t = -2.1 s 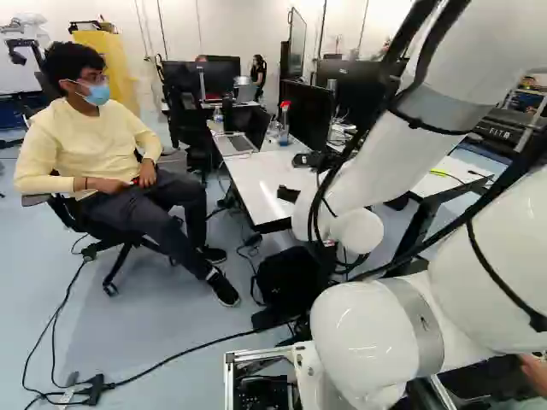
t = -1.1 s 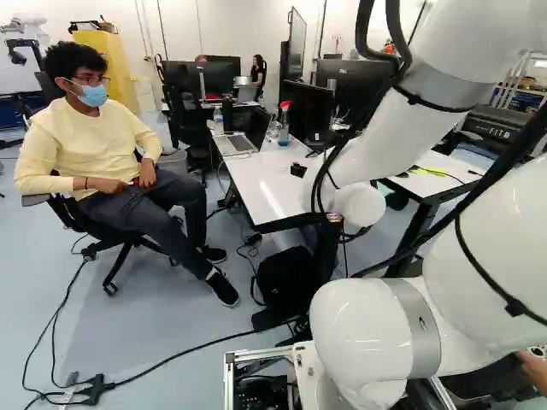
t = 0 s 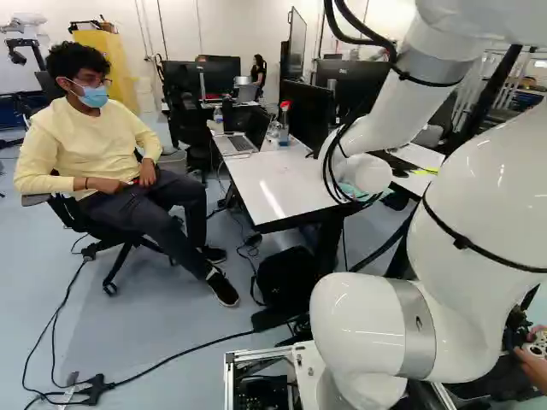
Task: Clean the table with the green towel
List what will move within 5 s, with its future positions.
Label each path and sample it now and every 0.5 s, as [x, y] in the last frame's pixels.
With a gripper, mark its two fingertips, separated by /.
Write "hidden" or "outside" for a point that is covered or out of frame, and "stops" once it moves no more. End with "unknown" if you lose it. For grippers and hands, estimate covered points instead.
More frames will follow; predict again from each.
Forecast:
green towel: [359, 184] [359, 184] [359, 184] [359, 184] [359, 184] [359, 184] [359, 184] [358, 183] [358, 183] [356, 179] [345, 169]
robot's right gripper: [320, 153]/[356, 156] [328, 156]/[363, 160] [335, 160]/[369, 164] [338, 165]/[371, 170] [341, 172]/[373, 178] [342, 177]/[375, 183] [343, 179]/[373, 184] [354, 182]/[359, 183] [356, 179]/[360, 179] [356, 171]/[360, 171] [345, 161]/[349, 162]

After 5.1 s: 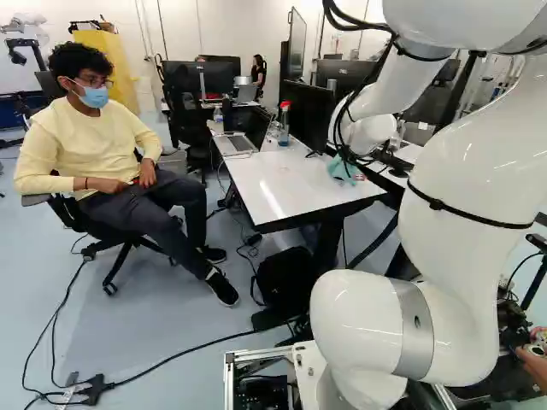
green towel: [343, 167] [331, 157] [323, 152] [315, 149] [310, 150] [307, 153] [304, 159] [302, 164] stops
robot's right gripper: [343, 159]/[346, 160] [331, 147]/[334, 148] [321, 143]/[325, 143] [312, 141]/[316, 141] [308, 139]/[311, 139] [304, 145]/[307, 145] [301, 150]/[304, 150] [300, 154]/[302, 154] [299, 159]/[302, 159] [299, 165]/[302, 166] [299, 167]/[302, 167]

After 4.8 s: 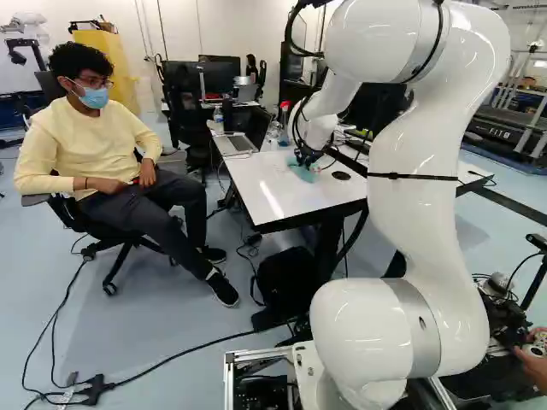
green towel: [302, 168] [298, 167] [289, 164] [284, 166] [279, 168] [282, 170] [291, 173] [299, 171] [301, 168] [303, 170] [304, 172]
robot's right gripper: [299, 167]/[302, 168] [296, 165]/[299, 165] [286, 162]/[289, 162] [275, 162]/[278, 162] [271, 166]/[274, 166] [280, 169]/[283, 169] [291, 171]/[294, 171] [301, 169]/[304, 170] [300, 166]/[303, 166] [302, 164]/[305, 164] [303, 162]/[306, 162]

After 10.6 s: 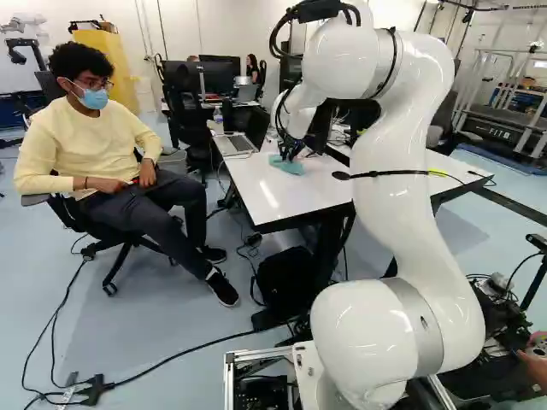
green towel: [286, 165] [283, 169] [288, 172] [296, 174] [305, 174] [311, 171] [309, 169] [309, 171] stops
robot's right gripper: [283, 161]/[286, 161] [279, 166]/[281, 165] [284, 170]/[287, 170] [295, 172]/[298, 172] [306, 171]/[309, 171] [310, 167]/[313, 167] stops

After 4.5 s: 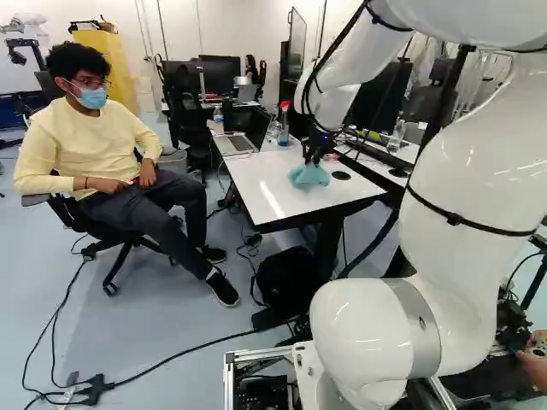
green towel: [309, 175] [311, 174] [311, 170] [309, 167] [307, 167] [305, 167] [305, 169] [305, 170] [301, 168] [291, 165] [285, 165]
robot's right gripper: [306, 166]/[309, 166] [307, 166]/[311, 166] [309, 160]/[312, 160] [306, 157]/[309, 157] [304, 155]/[307, 155] [303, 159]/[306, 159] [303, 164]/[306, 164] [304, 169]/[306, 169] [298, 165]/[301, 165] [288, 163]/[290, 163] [277, 162]/[280, 162]

